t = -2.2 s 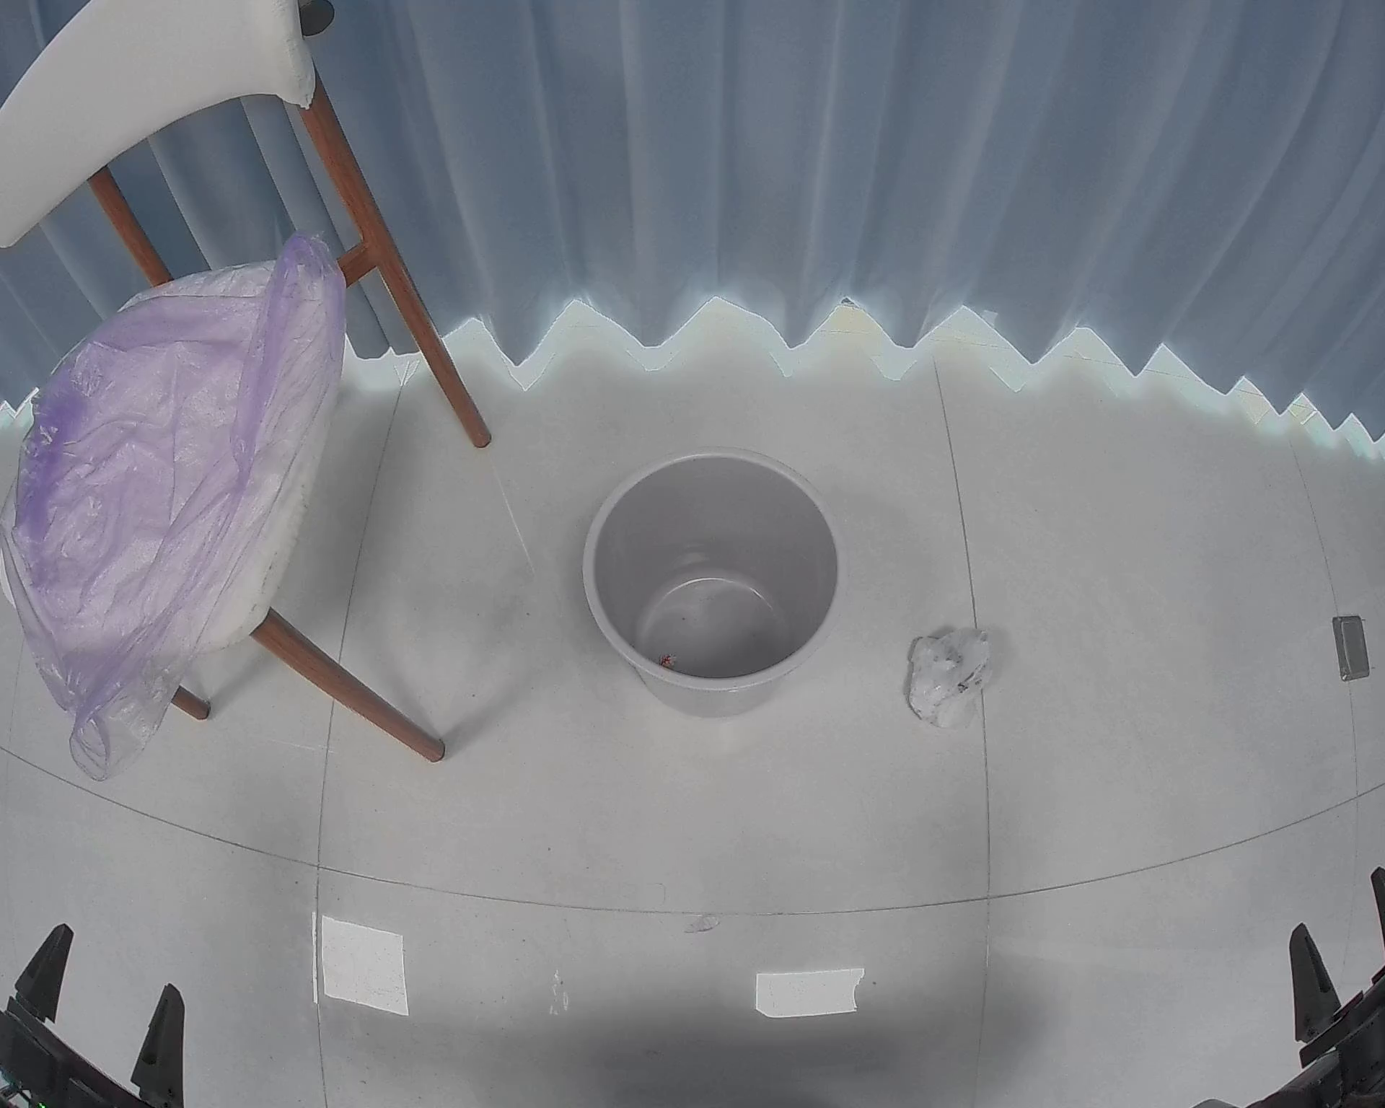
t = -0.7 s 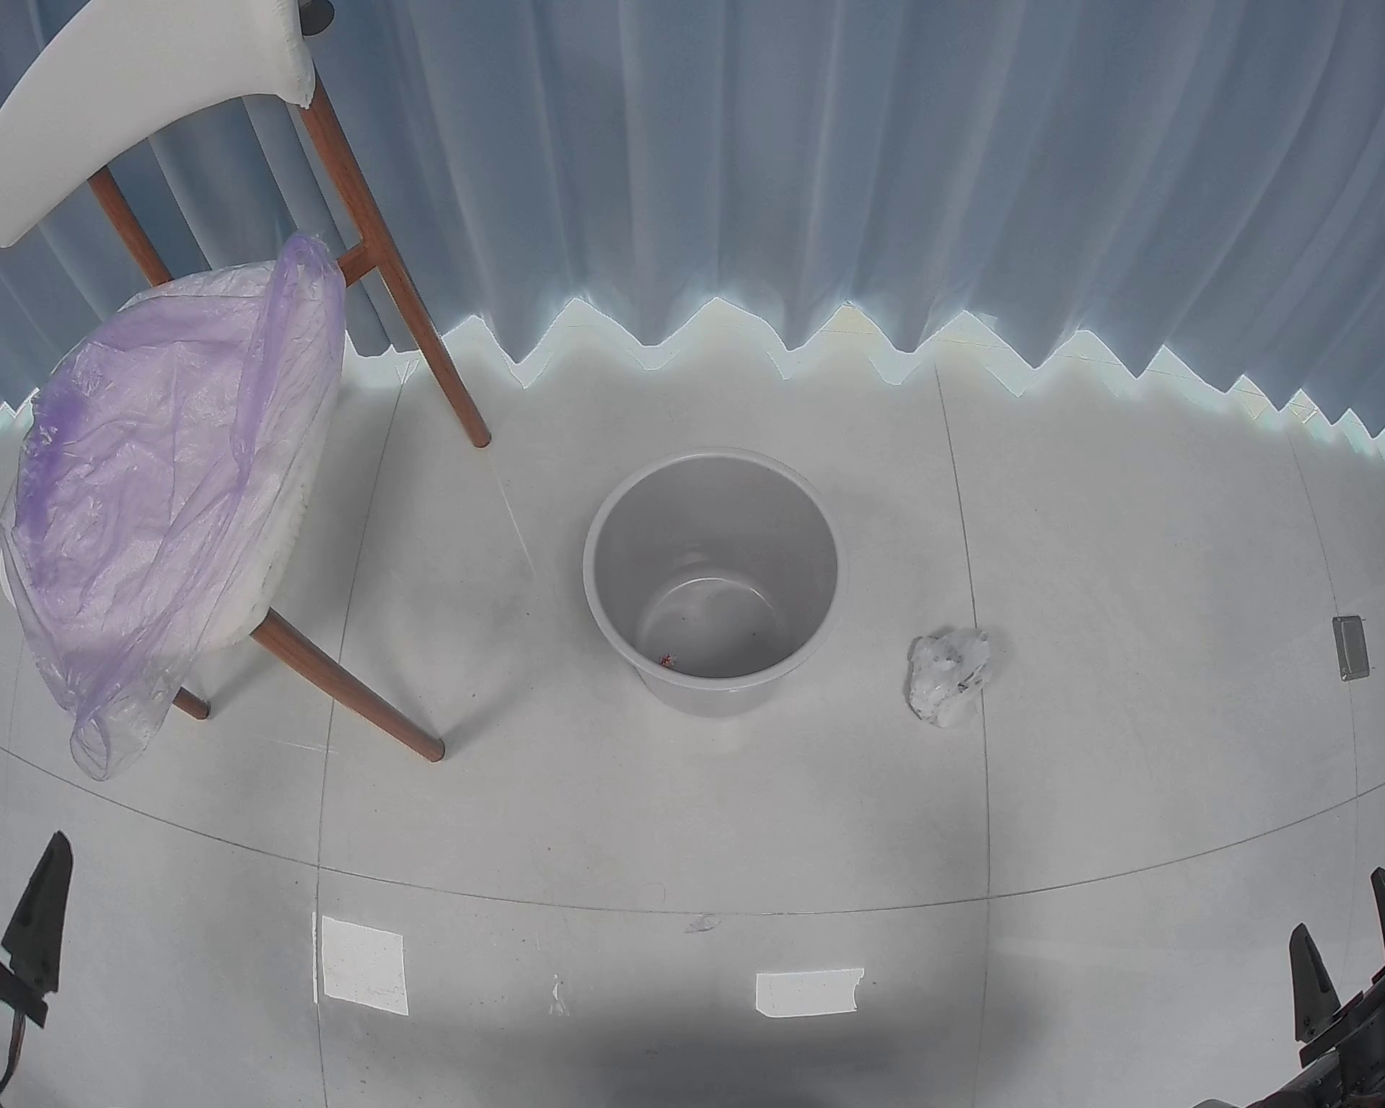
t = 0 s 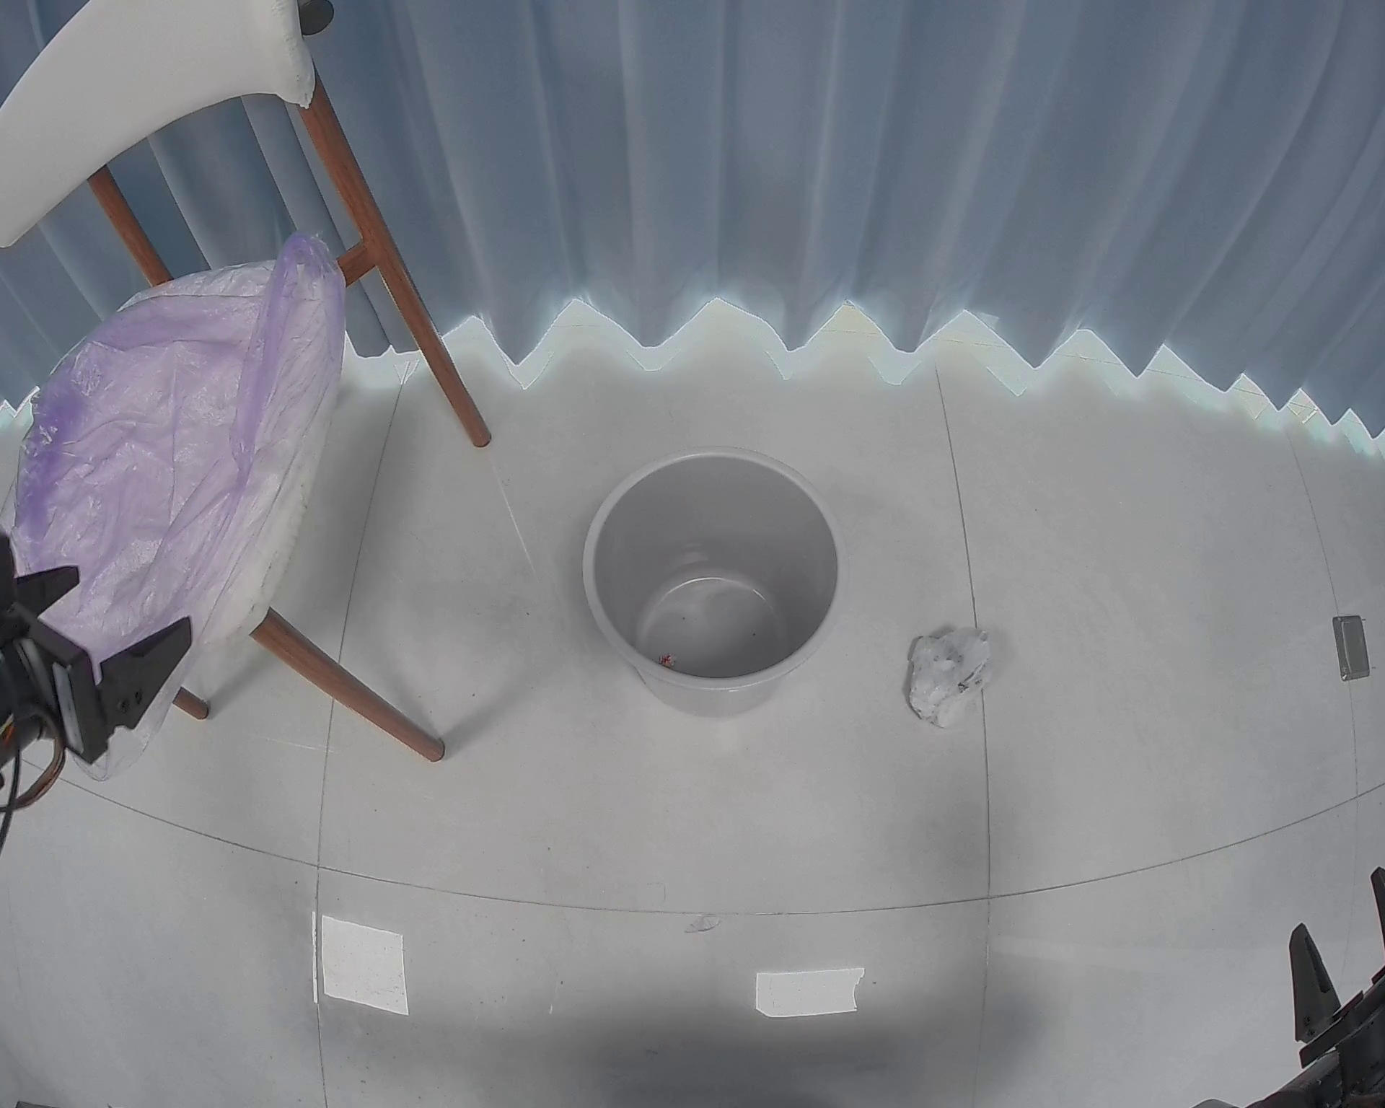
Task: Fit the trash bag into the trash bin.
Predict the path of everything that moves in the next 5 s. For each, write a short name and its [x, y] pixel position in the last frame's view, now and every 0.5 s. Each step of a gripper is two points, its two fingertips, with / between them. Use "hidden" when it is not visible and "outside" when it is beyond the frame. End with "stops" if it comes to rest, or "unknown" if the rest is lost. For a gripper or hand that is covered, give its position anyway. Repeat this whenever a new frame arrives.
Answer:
purple trash bag: [169, 476] [169, 476] [169, 476] [169, 476] [162, 480] [153, 484] [245, 471] [362, 454] [524, 448] [703, 464] [773, 487]
robot's left gripper: [77, 572]/[183, 625] [172, 440]/[284, 494] [215, 422]/[323, 470] [233, 411]/[338, 455] [271, 434]/[295, 444] [239, 407]/[244, 409] [283, 301]/[289, 302] [459, 231]/[466, 231] [713, 226]/[722, 226] [835, 250]/[843, 250] [805, 302]/[813, 302]

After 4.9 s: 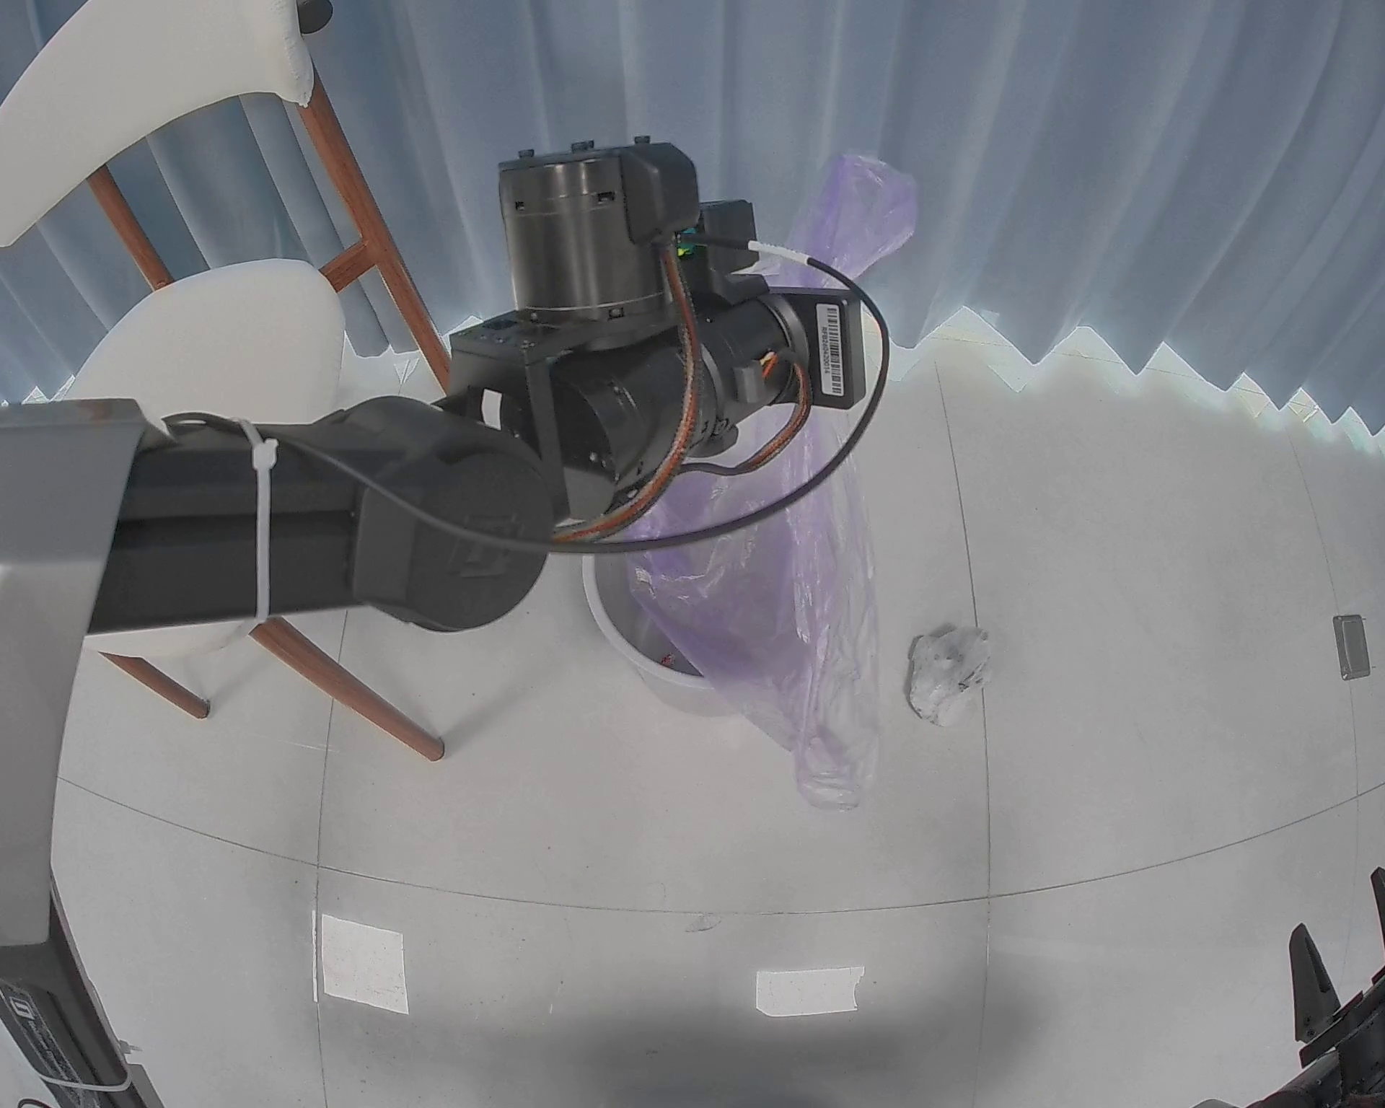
purple trash bag: [768, 487] [806, 522] [852, 604] [845, 618] [783, 541] [796, 558] [767, 603] [764, 668] [791, 732] [801, 764] [798, 775]
robot's left gripper: [822, 300]/[830, 301] [903, 364]/[911, 364] [1016, 497]/[1025, 497] [826, 409]/[833, 408] [706, 398]/[713, 398] [704, 400]/[711, 401] [748, 373]/[755, 374] [764, 445]/[771, 445] [872, 614]/[881, 614] [866, 712]/[875, 714] [872, 753]/[881, 756]
robot's right gripper: [1301, 930]/[1374, 879] [1301, 930]/[1374, 879] [1301, 930]/[1374, 879] [1301, 930]/[1374, 879] [1301, 930]/[1374, 879] [1301, 930]/[1374, 879] [1301, 930]/[1374, 879] [1301, 930]/[1374, 879] [1301, 930]/[1374, 879] [1301, 930]/[1374, 879] [1368, 864]/outside

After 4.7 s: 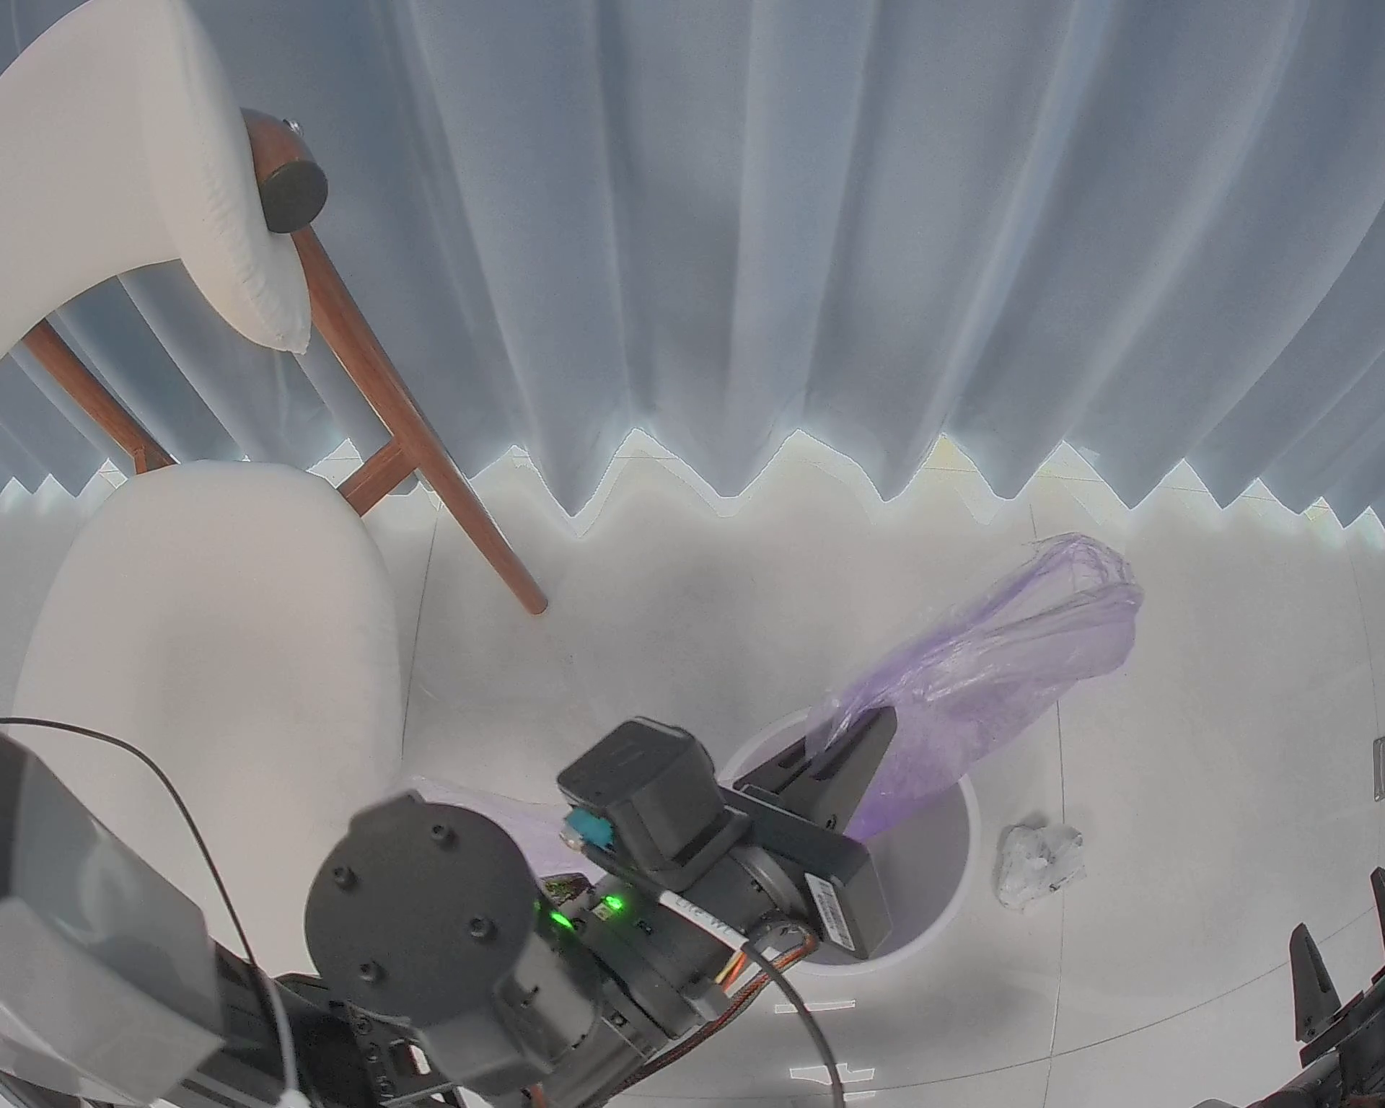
purple trash bag: [801, 768] [796, 779] [796, 786] [796, 802] [799, 807] [804, 802] [805, 797] [854, 783] [869, 776] [864, 783] [864, 790]
robot's left gripper: [875, 704]/[885, 707] [860, 768]/[869, 772] [830, 807]/[839, 812] [854, 828]/[861, 834] [869, 841]/[877, 846] [868, 810]/[876, 815] [871, 815]/[879, 820] [810, 700]/[951, 751] [707, 631]/[878, 679] [669, 705]/[803, 791] [671, 719]/[799, 797]
robot's right gripper: [1301, 930]/[1374, 879] outside [1256, 576]/[1276, 650] [1066, 724]/[1156, 757] [1024, 750]/[1122, 776] [1007, 775]/[1098, 793] [1055, 767]/[1061, 767] [1099, 758]/[1105, 757] [1134, 750]/[1139, 748] [1127, 755]/[1132, 754] [1120, 754]/[1125, 752]

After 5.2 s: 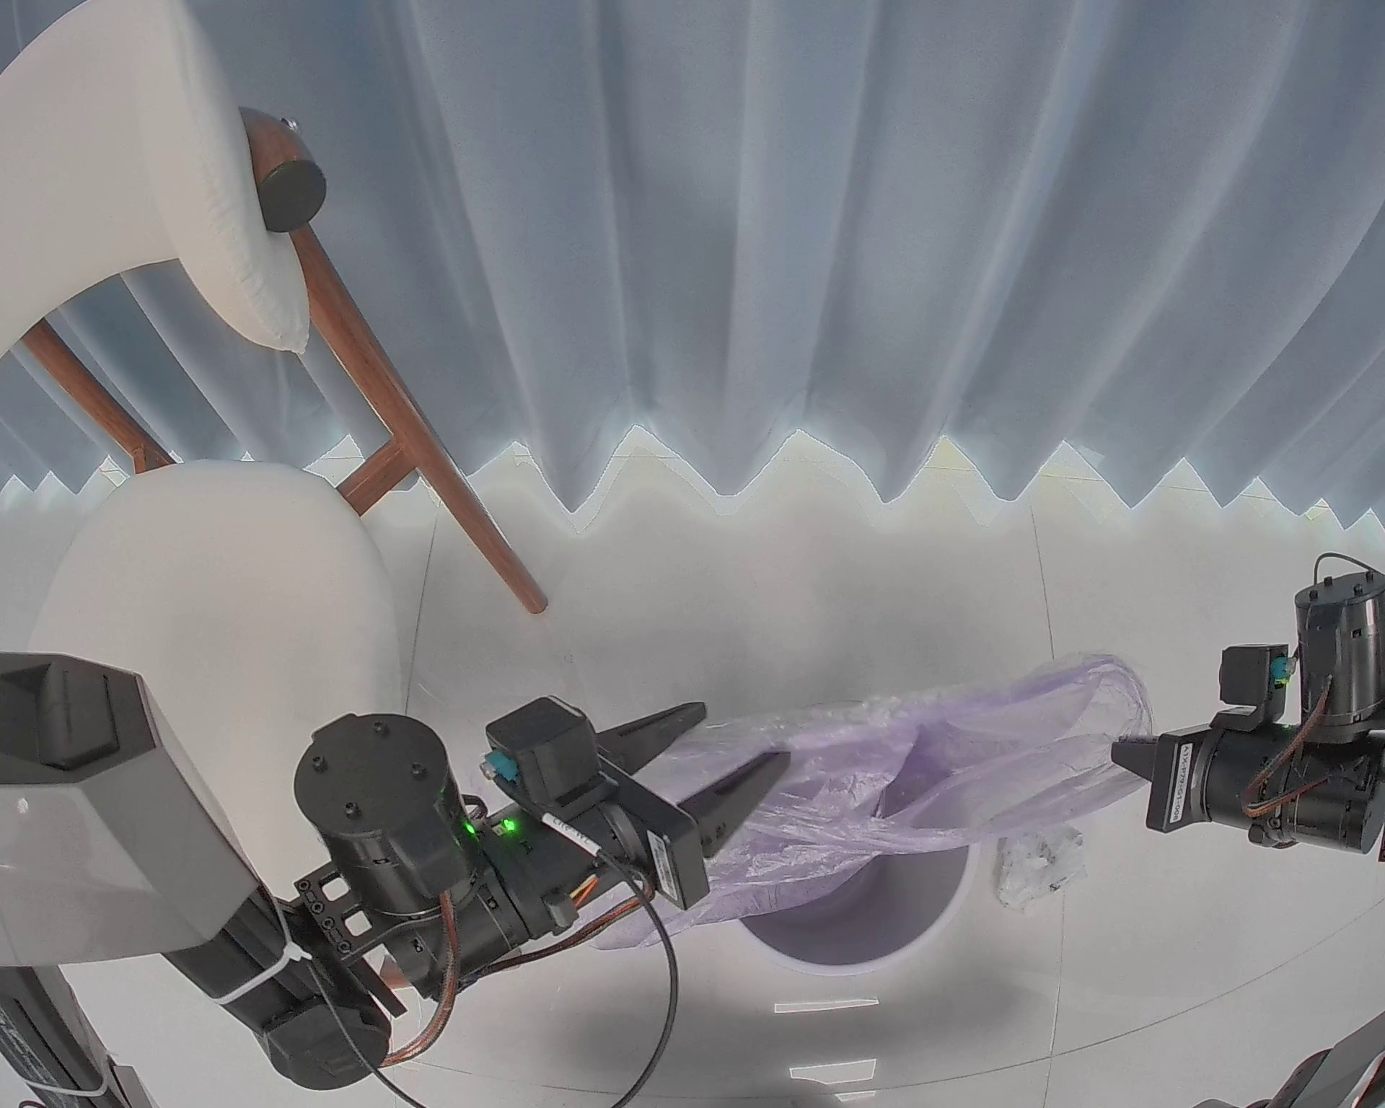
purple trash bag: [866, 792] [883, 749] [912, 757] [908, 757] [905, 757] [905, 752] [905, 747] [894, 747] [881, 747] stops
robot's left gripper: [701, 708]/[781, 748] [742, 679]/[748, 681] [818, 723]/[824, 724] [895, 713]/[901, 713] [841, 701]/[848, 701] [828, 693]/[835, 693] [829, 692]/[835, 692] [831, 685]/[837, 685] [836, 671]/[842, 671] stops
robot's right gripper: [1119, 754]/[1125, 752] [1132, 734]/[1137, 734] [1137, 732]/[1141, 732] [1086, 736]/[1090, 736] [1049, 694]/[1100, 699] [1140, 581]/[1200, 623] [1123, 671]/[1127, 672] [980, 729]/[984, 730] [894, 787]/[899, 787] [912, 784]/[917, 785] [915, 889]/[920, 888]

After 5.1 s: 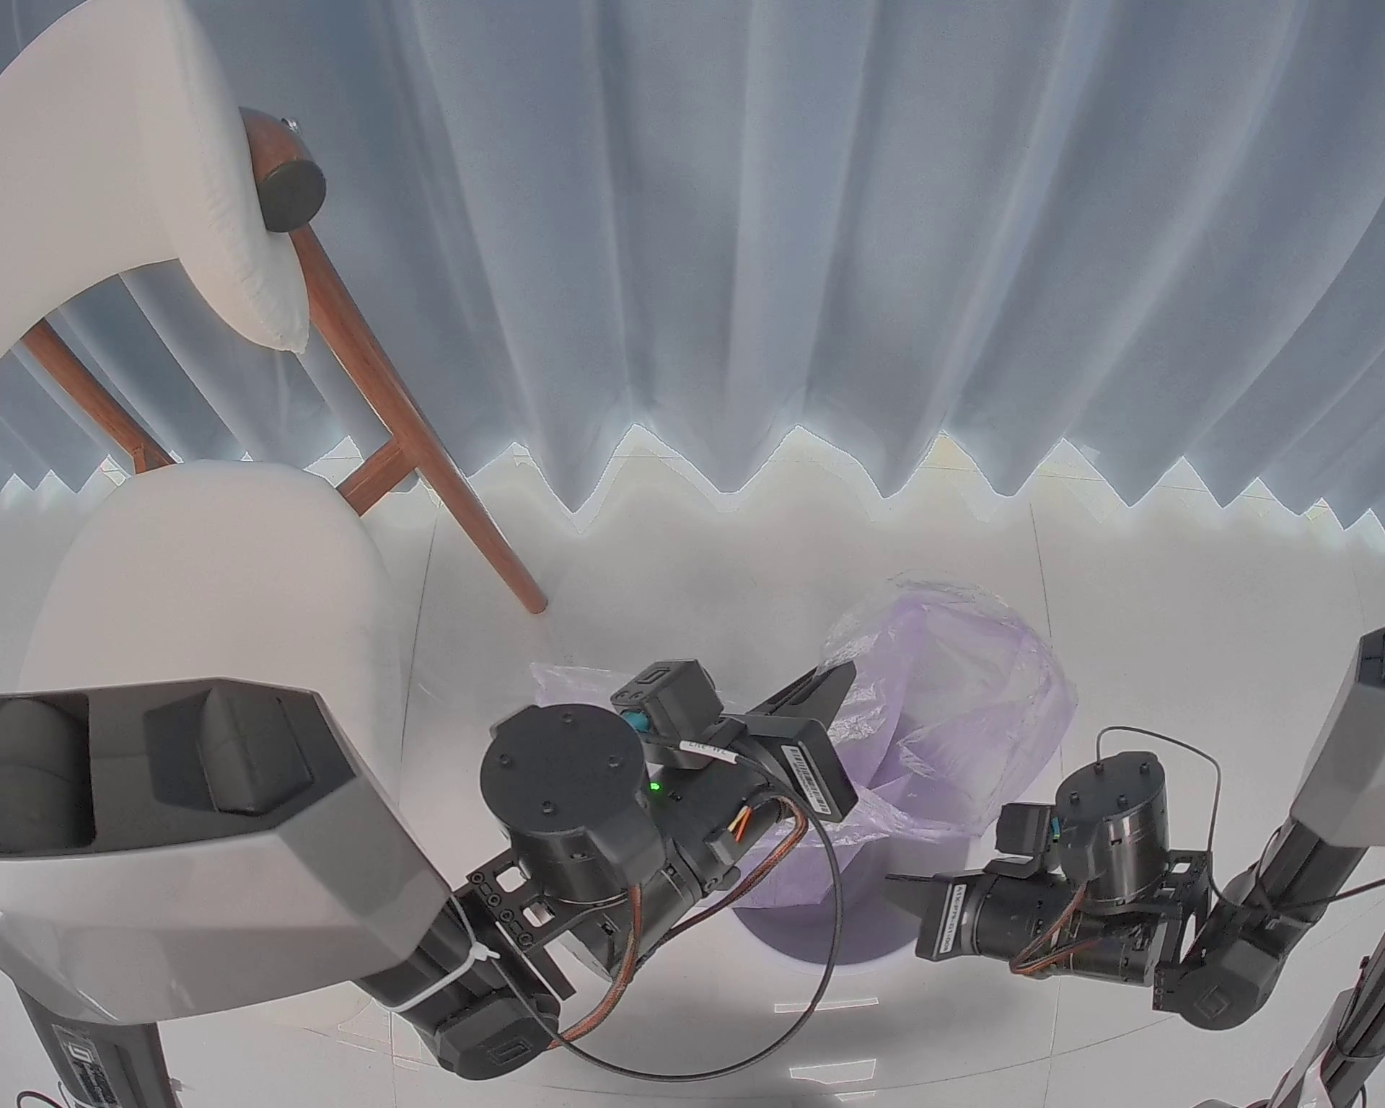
purple trash bag: [879, 740] [887, 732] [889, 716] [898, 727] [903, 733] [900, 722] [905, 703] [909, 687] [913, 701] [919, 728] [925, 756]
robot's left gripper: [839, 661]/[845, 661] [840, 656]/[847, 656] [846, 616]/[852, 616] [875, 644]/[882, 644] [890, 655]/[897, 654] [892, 640]/[898, 639] [892, 574]/[898, 572] [896, 562]/[902, 560] [902, 578]/[908, 576] [908, 639]/[914, 638] [894, 682]/[900, 681]
robot's right gripper: [887, 889]/[893, 889] [783, 976]/[788, 975] [716, 957]/[722, 957] [749, 859]/[755, 859] [872, 768]/[877, 770] [808, 898]/[813, 898] [658, 903]/[663, 903] [659, 783]/[663, 786] [797, 756]/[801, 759] [868, 802]/[872, 804] [843, 888]/[848, 889]

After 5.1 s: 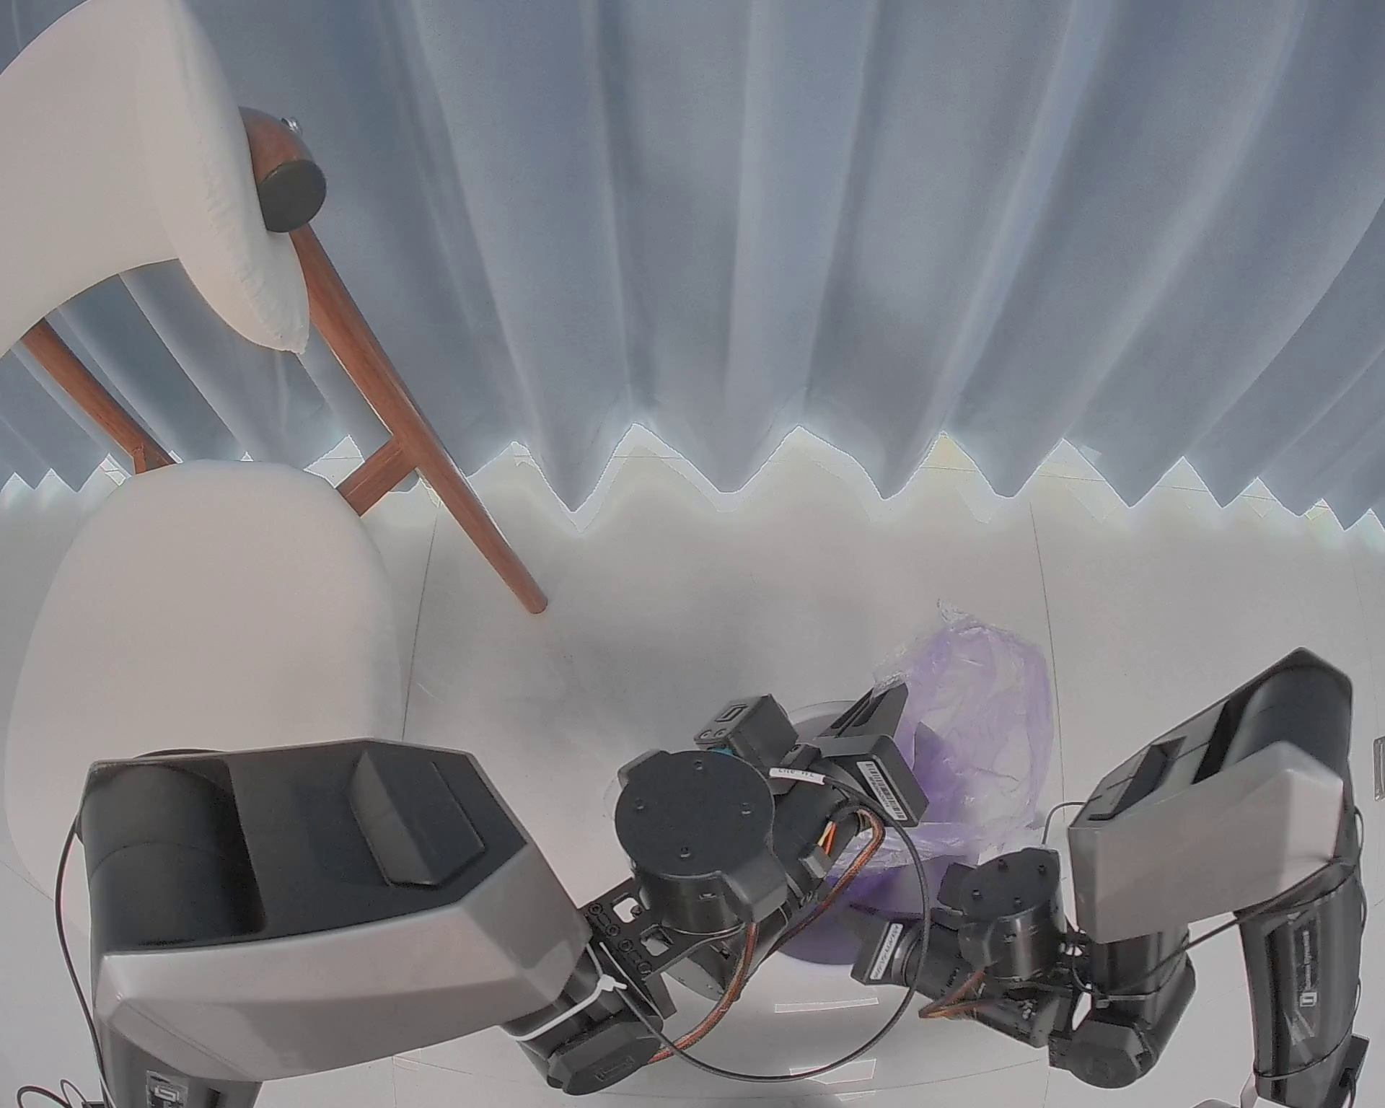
purple trash bag: [926, 762] [920, 779] [913, 792] [915, 788] [917, 783] [910, 778] [894, 744] [874, 694] [859, 673] [847, 670] [835, 667]
robot's left gripper: [891, 682]/[897, 681] [869, 716]/[875, 715] [834, 748]/[840, 748] [827, 731]/[833, 731] [825, 724]/[832, 724] [827, 702]/[833, 702] [806, 663]/[812, 663] [710, 593]/[716, 592] [667, 622]/[672, 621] [637, 600]/[643, 599] [637, 635]/[642, 634]
robot's right gripper: [849, 912]/[854, 913] [895, 917]/[900, 916] [968, 737]/[972, 738] [1035, 681]/[1108, 696] [973, 791]/[1053, 789] [984, 788]/[988, 788] [980, 767]/[984, 768] [1011, 683]/[1015, 684] [1039, 659]/[1043, 660] [992, 640]/[996, 641] [999, 593]/[1032, 605]

